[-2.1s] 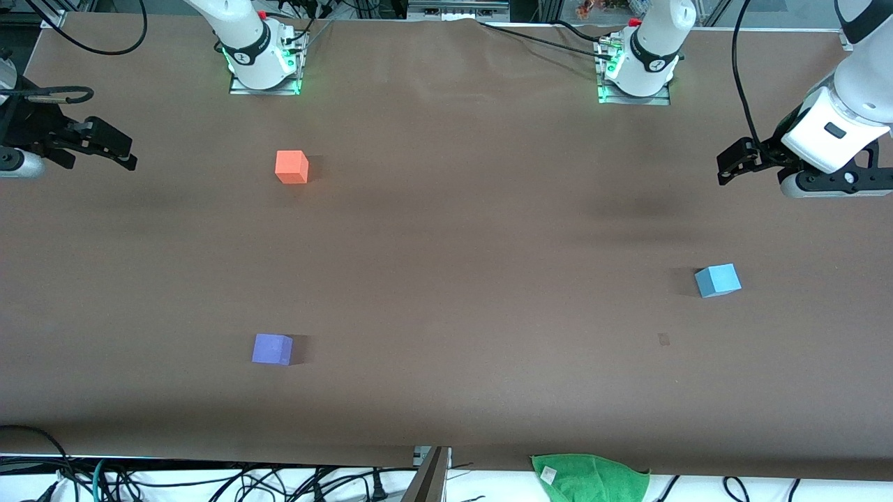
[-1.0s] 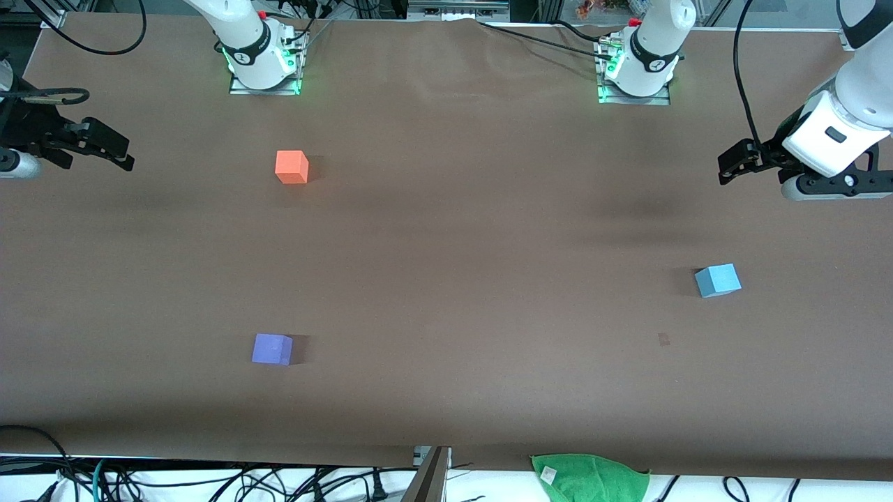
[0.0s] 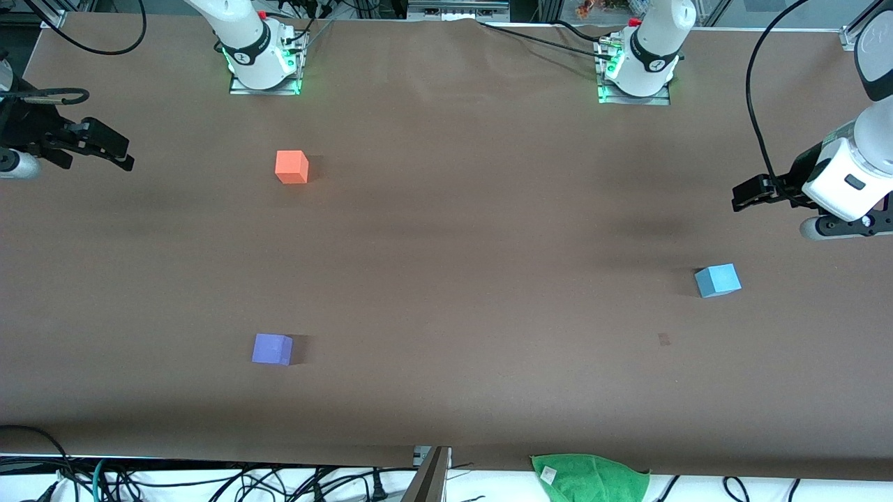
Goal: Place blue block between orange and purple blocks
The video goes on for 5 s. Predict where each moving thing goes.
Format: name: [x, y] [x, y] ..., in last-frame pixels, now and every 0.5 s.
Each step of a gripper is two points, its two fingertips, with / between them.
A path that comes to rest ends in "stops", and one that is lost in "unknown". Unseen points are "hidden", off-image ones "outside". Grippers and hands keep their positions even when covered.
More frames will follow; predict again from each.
light blue block: [717, 280] [717, 280] [717, 280] [717, 280] [716, 279] [714, 277] [708, 273] [667, 259] hidden hidden hidden
robot's left gripper: [736, 205]/[789, 201] [736, 205]/[789, 200] [728, 247]/[774, 240] [713, 289]/[752, 283] [708, 288]/[744, 282] [703, 283]/[725, 279] [694, 272]/[718, 270] [589, 245]/[614, 244] [484, 239]/[508, 238] [472, 248]/[496, 247] [474, 247]/[512, 244]
robot's right gripper: [73, 163]/[129, 165] [73, 163]/[129, 165] [72, 163]/[129, 165] [72, 163]/[128, 165] [72, 163]/[128, 165] [72, 163]/[128, 165] [72, 163]/[128, 165] [72, 164]/[128, 166] [79, 174]/[135, 175] [90, 178]/[145, 178] [111, 192]/[163, 192]

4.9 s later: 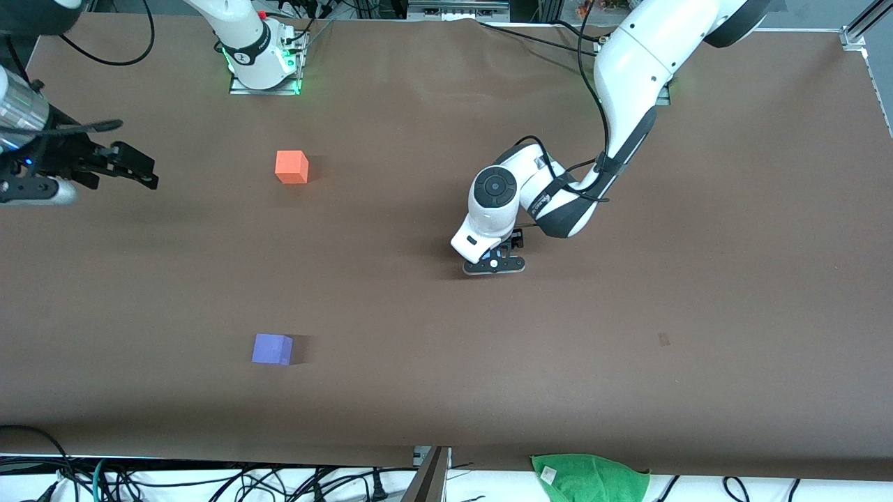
light blue block: hidden [486, 248] [486, 248] [486, 248] [486, 248] [486, 248] [486, 248] [472, 262] [364, 283] [278, 264] [270, 249]
robot's left gripper: [469, 250]/[505, 247] [514, 232]/[559, 223] [653, 209]/[709, 203] [718, 206]/[774, 209] [729, 187]/[785, 190] [727, 181]/[782, 184] [728, 182]/[783, 185] [730, 184]/[784, 186] [728, 184]/[783, 186] [722, 185]/[777, 189] [717, 186]/[772, 190]
robot's right gripper: [99, 183]/[153, 184] [154, 221]/[202, 220] [197, 225]/[243, 219] [337, 228]/[380, 228] [443, 230]/[483, 233] [468, 243]/[505, 244] [466, 246]/[502, 247] [461, 262]/[485, 263] [355, 288]/[381, 287] [249, 262]/[273, 263] [259, 248]/[281, 248]

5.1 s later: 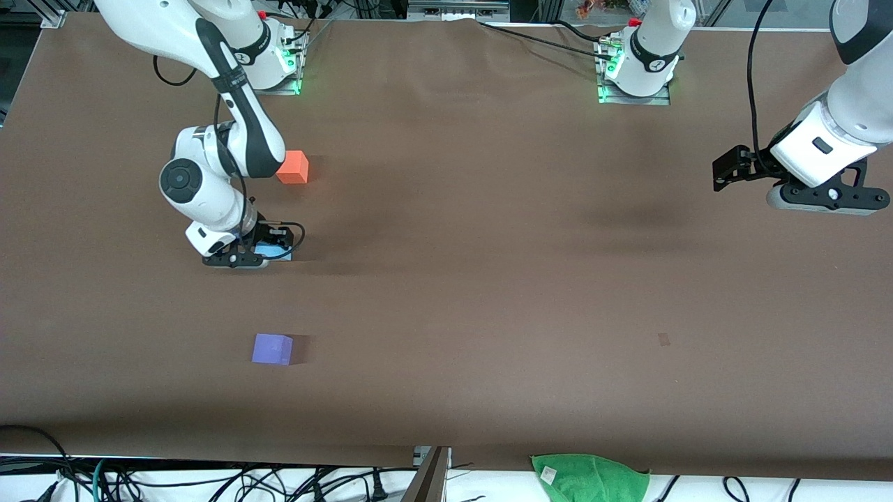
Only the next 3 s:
robot's right gripper: [262, 247]/[284, 247] [266, 247]/[289, 247] [266, 252]/[294, 252] [263, 251]/[300, 250] [224, 226]/[265, 224] [150, 186]/[200, 181] [105, 158]/[158, 153]

